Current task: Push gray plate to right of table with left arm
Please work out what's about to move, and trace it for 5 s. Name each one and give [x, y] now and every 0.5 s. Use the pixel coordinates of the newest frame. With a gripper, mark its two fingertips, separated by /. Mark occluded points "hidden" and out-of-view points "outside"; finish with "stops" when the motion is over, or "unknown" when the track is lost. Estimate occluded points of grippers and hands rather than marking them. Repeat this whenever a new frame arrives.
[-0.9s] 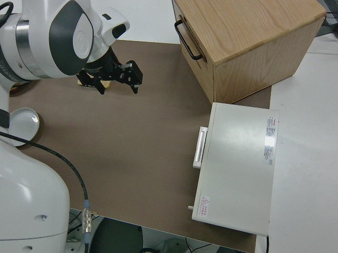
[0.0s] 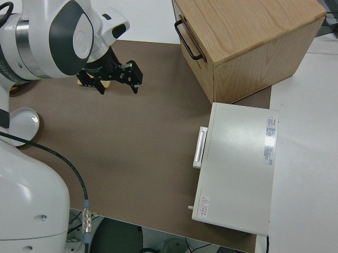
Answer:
gray plate: [21, 127] [21, 127] [21, 127] [21, 127] [20, 126] [20, 124] [29, 125] [39, 126] [48, 127] [75, 131] [92, 134]
left gripper: outside outside outside [5, 128]/[6, 130] [5, 126]/[6, 129] [5, 125]/[5, 127] [14, 126]/[14, 128] [24, 127]/[24, 129] [34, 128]/[33, 130] [60, 132]/[59, 135] [76, 136]/[75, 139]

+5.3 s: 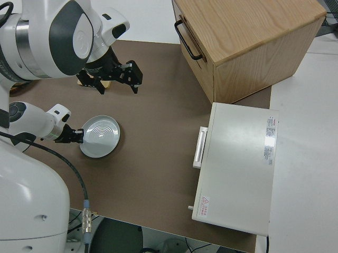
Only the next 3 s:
left gripper: [83, 139]/[83, 141] [88, 142]/[76, 145] [85, 136]/[65, 138] outside outside outside outside

